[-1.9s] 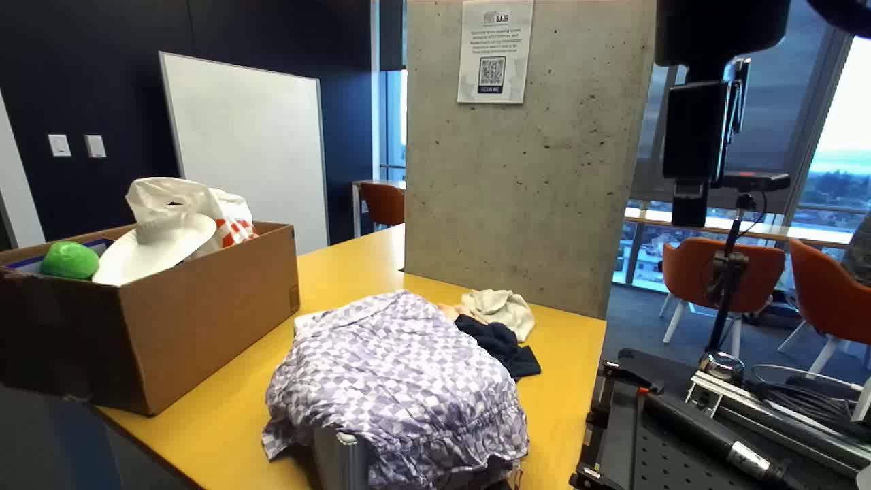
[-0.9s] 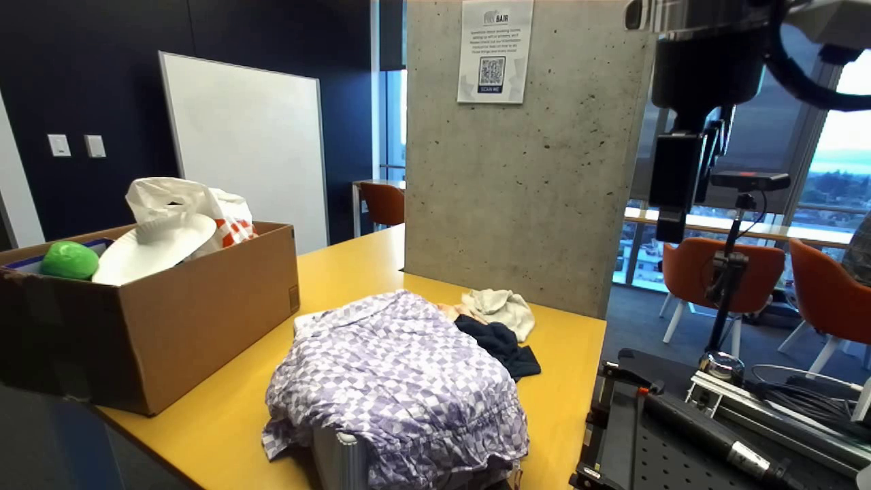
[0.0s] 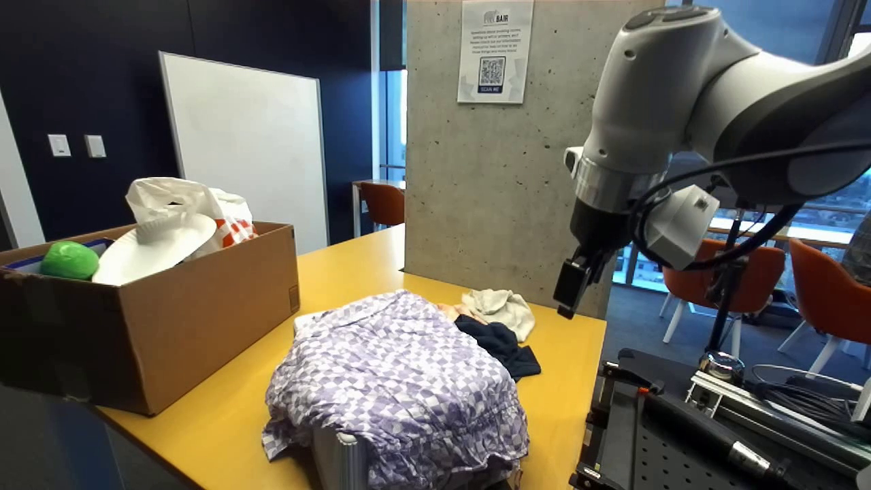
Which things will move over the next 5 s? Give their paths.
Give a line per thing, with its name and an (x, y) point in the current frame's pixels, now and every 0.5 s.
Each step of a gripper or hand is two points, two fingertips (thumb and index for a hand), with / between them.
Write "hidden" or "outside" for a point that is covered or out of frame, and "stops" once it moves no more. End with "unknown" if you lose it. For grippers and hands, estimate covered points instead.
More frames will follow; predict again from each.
gripper: (589, 279)/(565, 312) (583, 327)/(561, 366) (560, 350)/(543, 393) (544, 363)/(529, 406) (542, 375)/(530, 422) (538, 377)/(528, 425) (507, 398)/(497, 448) (505, 444)/(501, 480) (531, 462)/(531, 465) (529, 434)/(529, 437) (508, 351)/(508, 352)

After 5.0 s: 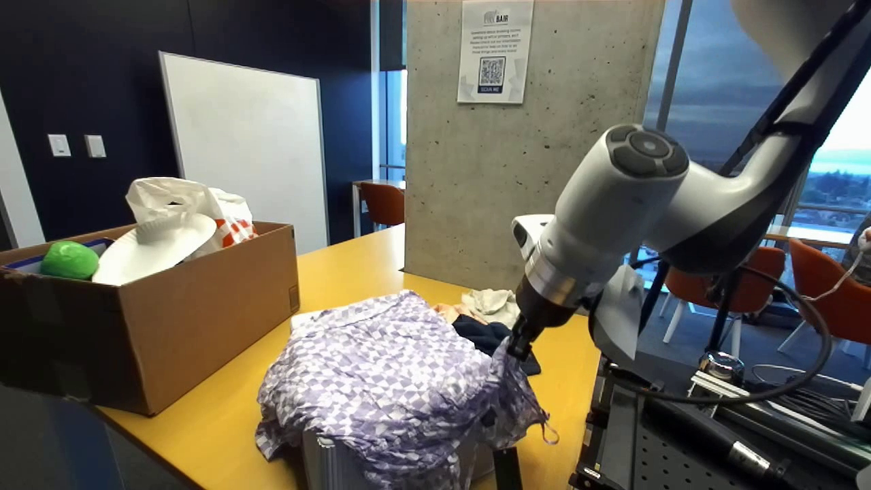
purple checkered garment: (396, 385) (404, 362) (404, 316) (452, 281) (506, 276) (485, 268) (422, 250) (407, 280) (403, 333) (408, 348) (408, 357)
human hand: outside (830, 227)/(818, 238) (794, 230)/(782, 239) (775, 222)/(762, 229) (813, 222)/(800, 233) (848, 213)/(833, 225) (863, 192)/(848, 203) (847, 228)/(832, 240) (857, 259)/(845, 268) (861, 268)/(849, 279) (859, 265)/(848, 277)
gripper: (508, 351)/(508, 352) (500, 248)/(499, 249) (491, 170)/(490, 171) (528, 149)/(527, 149) (570, 131)/(569, 131) (480, 152)/(478, 152) (388, 86)/(386, 86) (382, 121)/(381, 122) (396, 218)/(395, 218) (431, 281)/(430, 282) (471, 319)/(463, 328)

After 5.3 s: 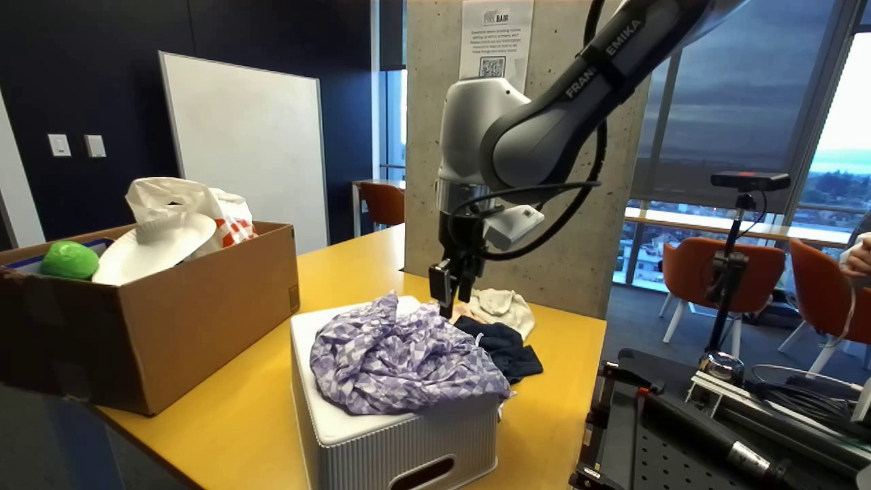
purple checkered garment: (403, 358) (403, 358) (403, 358) (403, 363) (407, 364) (404, 350) (391, 293) (339, 214) (254, 193) (350, 233) (361, 278)
human hand: (855, 253)/(842, 265) (859, 287)/(847, 302) outside outside outside (858, 249)/(846, 259) (833, 201)/(814, 212) (822, 172)/(804, 180) (827, 199)/(811, 208) (835, 221)/(818, 231) (851, 251)/(835, 262)
gripper: (463, 301)/(447, 316) (419, 263)/(389, 281) (394, 309)/(364, 331) (387, 340)/(356, 364) (392, 356)/(375, 370) (389, 336)/(386, 338) (372, 221)/(370, 222) (334, 38)/(331, 38) outside (352, 53)/(349, 52) (382, 172)/(380, 172)

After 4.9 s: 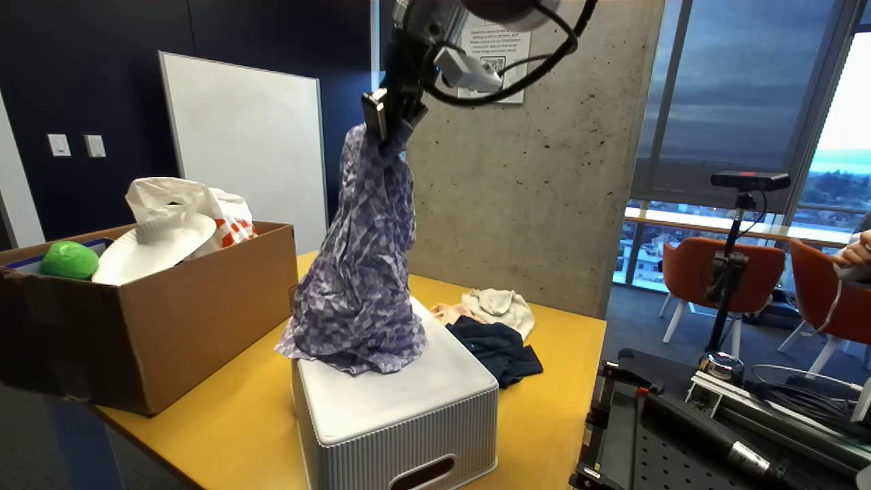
purple checkered garment: (359, 271) (372, 317) (370, 339) (362, 345) (362, 344) (362, 344) (362, 344) (362, 348) (362, 348) (357, 327) (367, 299)
human hand: (851, 248)/(834, 259) (854, 278)/(841, 289) (859, 287)/(847, 299) (861, 268)/(851, 279) (855, 271)/(844, 283) (865, 282)/(857, 292) (868, 298)/(863, 308) outside outside outside (833, 248)/(818, 258)
gripper: (378, 157)/(376, 158) (406, 250)/(404, 251) (420, 315)/(419, 316) (408, 311)/(397, 320) (438, 264)/(413, 284) (438, 288)/(411, 310) (406, 302)/(377, 327) (412, 334)/(385, 361) (409, 344)/(392, 363) (397, 340)/(390, 346) (393, 270)/(386, 275)

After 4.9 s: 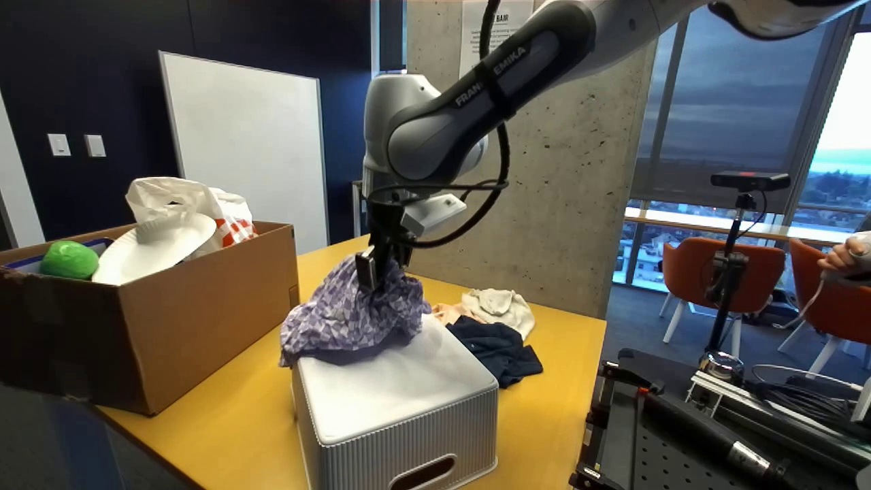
purple checkered garment: (354, 312) (407, 267) (497, 252) (517, 277) (532, 300) (516, 312) (510, 321) (515, 320) stops
human hand: (836, 253)/(821, 263) (825, 236)/(810, 246) (808, 246)/(796, 256) (802, 269)/(789, 278) (797, 292)/(784, 300) (802, 306)/(788, 315) (794, 282)/(780, 291) (807, 275)/(794, 286) (818, 274)/(806, 288) (825, 291)/(813, 304) (832, 308)/(820, 321)
gripper: (389, 290)/(381, 295) (438, 233)/(431, 236) (522, 221)/(515, 223) (562, 247)/(555, 249) (558, 280)/(551, 281) (531, 302)/(525, 304) (519, 310)/(507, 314) (525, 262)/(500, 266) (506, 263)/(479, 266) (510, 280)/(481, 282) (517, 314)/(488, 318)

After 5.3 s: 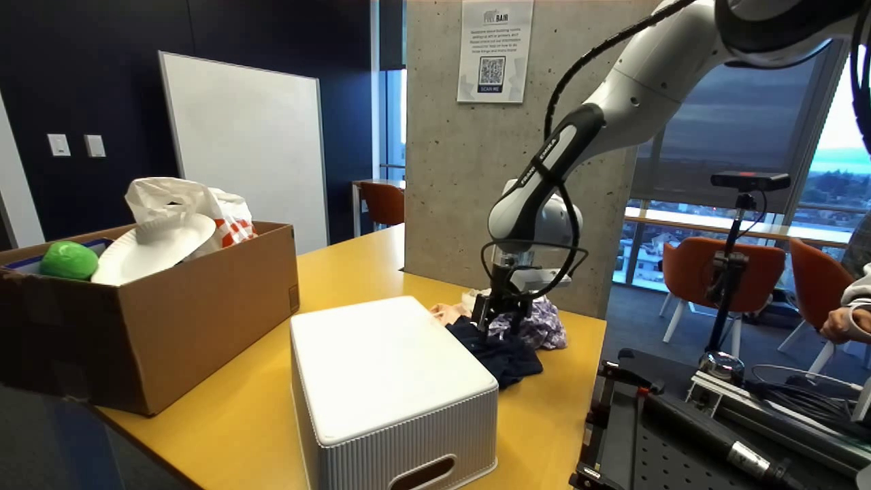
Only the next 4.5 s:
dark navy cloth: (494, 350) (493, 349) (492, 349) (491, 348) (487, 334) (483, 321) (455, 281) (426, 312) (418, 360) (416, 370)
human hand: (836, 317)/(823, 329) (836, 314)/(824, 327) (837, 312)/(824, 325) (837, 307)/(824, 321) (832, 277)/(820, 291) (828, 247)/(815, 261) (844, 257)/(833, 270) (867, 260)/(860, 271) outside (868, 246)/(862, 256)
gripper: (513, 335)/(484, 341) (505, 359)/(478, 369) (502, 363)/(480, 371) (492, 364)/(483, 367) (479, 357)/(471, 358) (495, 312)/(486, 313) (470, 257)/(460, 257) (439, 301)/(428, 304) (438, 346)/(425, 353) (435, 320)/(399, 335)

